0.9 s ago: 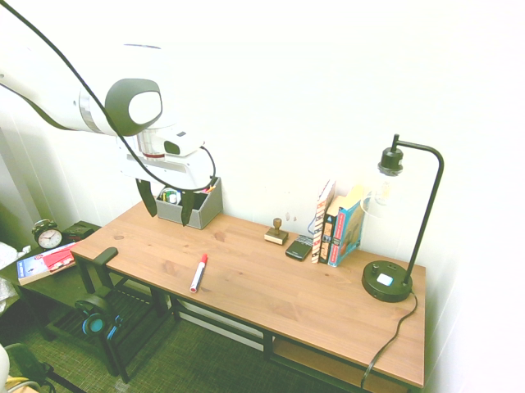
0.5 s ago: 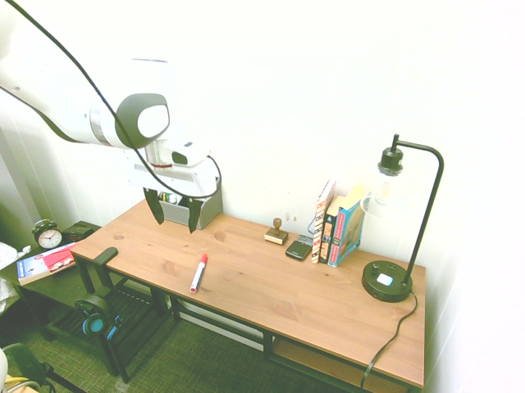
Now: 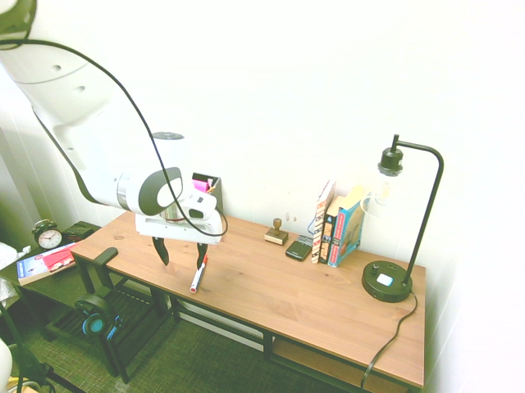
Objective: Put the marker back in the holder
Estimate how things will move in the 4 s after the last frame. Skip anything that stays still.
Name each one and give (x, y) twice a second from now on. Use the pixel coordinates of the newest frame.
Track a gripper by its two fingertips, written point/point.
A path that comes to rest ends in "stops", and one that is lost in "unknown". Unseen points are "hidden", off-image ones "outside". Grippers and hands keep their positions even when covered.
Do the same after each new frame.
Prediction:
white marker with red cap: (199, 273) (199, 273) (199, 273) (198, 274) (192, 266) (172, 236) (170, 220) (177, 212) (184, 204)
robot gripper: (167, 265)/(199, 270) (175, 278)/(206, 281) (181, 279)/(203, 281) (187, 279)/(200, 281) (186, 272)/(191, 273) (165, 242)/(170, 243) (163, 224)/(167, 227) (170, 213)/(173, 217) (178, 202)/(180, 207)

